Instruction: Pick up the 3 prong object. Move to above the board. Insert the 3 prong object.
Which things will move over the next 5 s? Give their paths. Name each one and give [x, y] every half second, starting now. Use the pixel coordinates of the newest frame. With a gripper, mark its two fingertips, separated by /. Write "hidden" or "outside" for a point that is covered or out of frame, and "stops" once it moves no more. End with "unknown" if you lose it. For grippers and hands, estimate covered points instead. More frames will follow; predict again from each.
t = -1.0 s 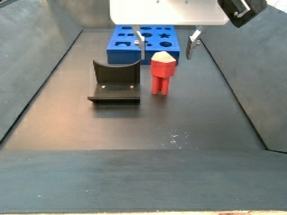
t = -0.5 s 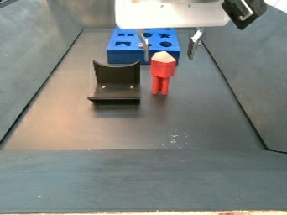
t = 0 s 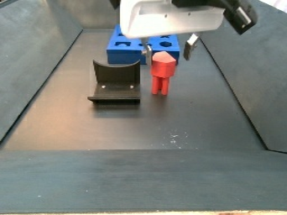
red three-prong peg: [162, 72] [163, 72] [164, 71] [162, 65] [154, 49] [144, 31] [137, 10] [143, 2] hidden hidden hidden
gripper: [151, 65]/[183, 59] [154, 72]/[167, 69] [157, 72]/[170, 69] [157, 72]/[171, 69] [148, 55]/[162, 53] [134, 26]/[148, 25] outside outside outside outside outside

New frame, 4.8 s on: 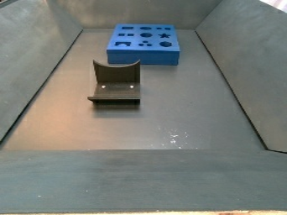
red three-prong peg: hidden hidden [148, 2] [148, 10] [149, 22] [149, 25] [150, 25] [148, 26] [149, 25] [148, 24] [146, 31]
gripper: outside outside outside [141, 8]/[153, 8] [141, 19]/[152, 19] [142, 23]/[153, 23] [143, 23]/[153, 22] [142, 24]/[151, 23] [143, 23]/[152, 22] [141, 22]/[151, 21] [140, 30]/[149, 29]

